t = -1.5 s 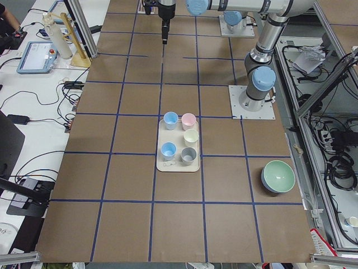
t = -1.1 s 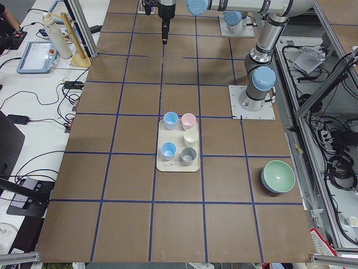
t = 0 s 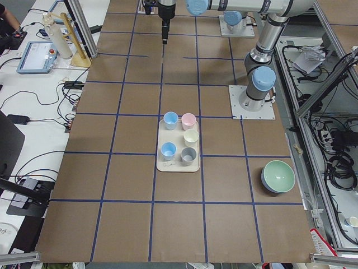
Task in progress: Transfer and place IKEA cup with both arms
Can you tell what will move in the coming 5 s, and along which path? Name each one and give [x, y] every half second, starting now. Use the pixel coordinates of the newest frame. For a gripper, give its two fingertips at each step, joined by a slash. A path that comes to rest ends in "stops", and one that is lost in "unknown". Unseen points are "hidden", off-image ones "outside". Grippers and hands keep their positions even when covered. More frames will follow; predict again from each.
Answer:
robot's left gripper: [165, 44]/[165, 34] [165, 45]/[165, 34] [165, 45]/[165, 34] [164, 46]/[165, 34] [164, 50]/[165, 37] [166, 50]/[165, 34] [167, 38]/[165, 20] [162, 23]/[161, 4] [159, 7]/outside [159, 2]/outside outside
robot's right gripper: outside outside outside outside outside outside/[161, 2] outside outside outside outside/[161, 0] outside

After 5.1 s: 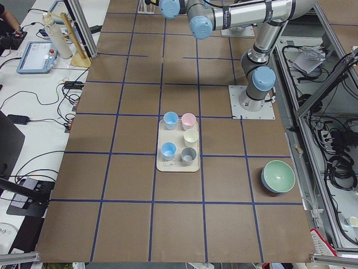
yellow plastic cup: hidden hidden hidden hidden hidden [154, 59] [153, 77] [154, 106] [159, 116] [164, 126] [168, 134]
robot's left gripper: outside outside outside outside [160, 3]/[160, 2] [156, 37]/[156, 37] [154, 72]/[154, 71] [157, 103]/[157, 102] [163, 118]/[164, 118] [169, 126]/[169, 125] [172, 129]/[172, 129]
robot's right gripper: outside outside/[162, 0] outside outside/[162, 1] outside outside/[160, 5] [165, 2]/[169, 1] outside outside stops

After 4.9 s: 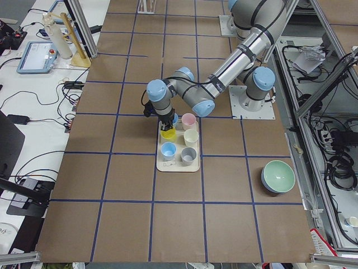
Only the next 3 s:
robot's left gripper: [172, 128]/[172, 128] [173, 131]/[173, 130] [173, 133]/[175, 127] [170, 130]/[176, 116] [168, 105]/[172, 91] [171, 71]/[172, 59] [171, 48]/[170, 37]

